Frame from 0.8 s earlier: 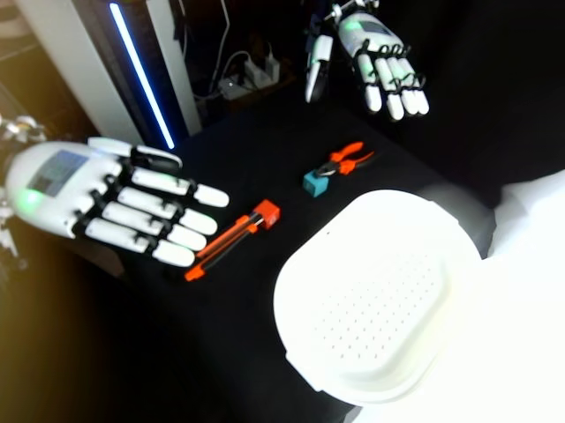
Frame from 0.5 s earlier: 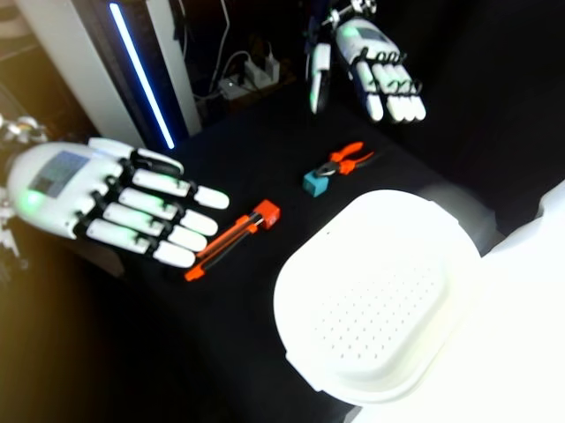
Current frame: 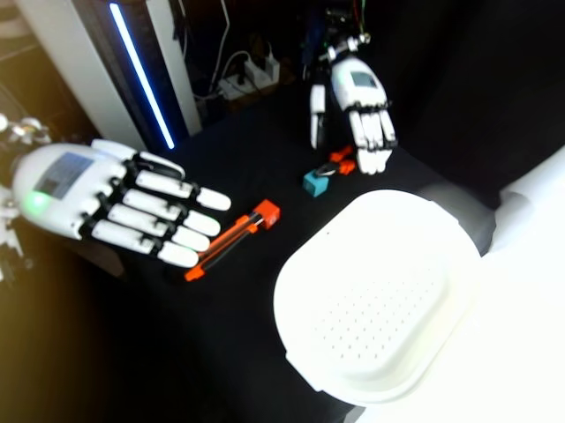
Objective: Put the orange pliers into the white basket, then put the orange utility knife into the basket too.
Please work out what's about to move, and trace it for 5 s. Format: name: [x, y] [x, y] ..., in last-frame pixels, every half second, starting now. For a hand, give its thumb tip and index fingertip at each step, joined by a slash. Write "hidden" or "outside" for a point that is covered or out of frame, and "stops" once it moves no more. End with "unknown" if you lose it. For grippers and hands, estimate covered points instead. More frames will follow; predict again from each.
orange pliers: [344, 161] [337, 134] [369, 107] [385, 192] [375, 241] [381, 266] stops
orange and black utility knife: [221, 246] [221, 246] [221, 246] [221, 246] [221, 246] [221, 246] [211, 235] [202, 224] [212, 219] [294, 243] [330, 287]
left robot hand: [183, 174]/[229, 204] [183, 176]/[229, 205] [185, 175]/[231, 205] [190, 181]/[235, 214] [189, 181]/[237, 207] [187, 182]/[235, 209] [192, 184]/[235, 204] [196, 187]/[235, 199] [221, 191]/[257, 196] [313, 208]/[351, 216] [340, 226]/[387, 237]
right robot hand: [315, 146]/[365, 170] [318, 143]/[355, 151] [358, 142]/[398, 123] [368, 208]/[404, 226] [348, 234]/[398, 263] [334, 204]/[400, 252] [341, 170]/[402, 205] [348, 135]/[405, 158] [353, 108]/[406, 120] [347, 108]/[402, 120] [344, 110]/[400, 125]

